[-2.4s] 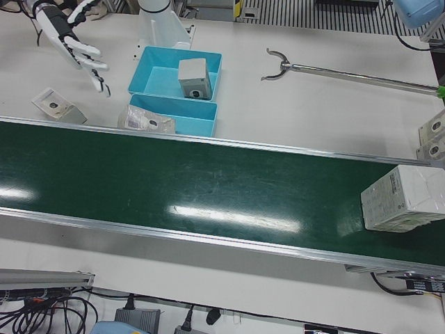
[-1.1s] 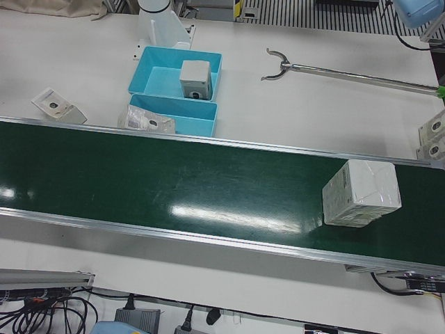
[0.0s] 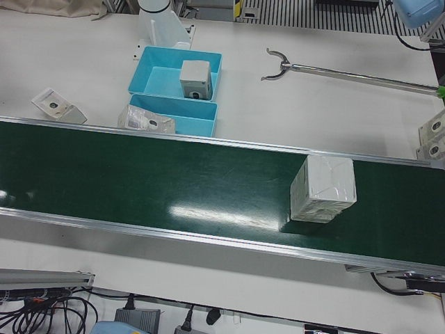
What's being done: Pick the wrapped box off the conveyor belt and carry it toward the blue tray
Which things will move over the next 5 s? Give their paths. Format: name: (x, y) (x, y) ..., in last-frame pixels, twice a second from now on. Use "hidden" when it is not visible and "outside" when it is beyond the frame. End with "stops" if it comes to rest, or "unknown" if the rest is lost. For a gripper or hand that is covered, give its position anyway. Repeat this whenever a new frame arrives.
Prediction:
large plastic-wrapped white box: (323, 189) (306, 187) (289, 184) (271, 182) (254, 180) (236, 178) (219, 176) (201, 174) (184, 172) (168, 171) (153, 169)

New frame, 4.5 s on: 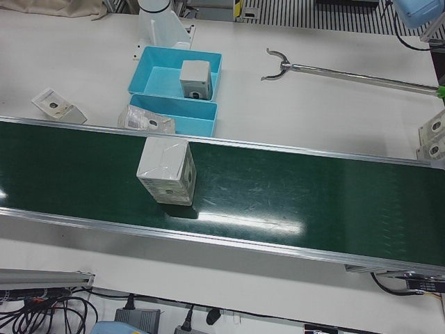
large plastic-wrapped white box: (168, 170) (152, 169) (137, 167) (121, 165) (106, 164) (91, 162) (76, 160) (60, 158) (45, 157) (32, 155) (21, 153)

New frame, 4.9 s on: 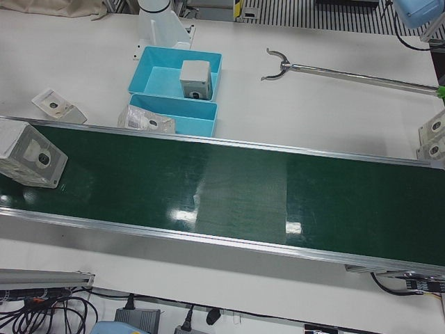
large plastic-wrapped white box: (22, 153) (15, 153) (9, 153) (3, 153) (3, 151) (3, 149) (3, 147) (2, 147) (1, 147) (2, 127) (3, 106)
wrapped white box with round logo: (434, 150) (437, 152) (439, 154) (442, 157) hidden hidden hidden hidden hidden hidden hidden

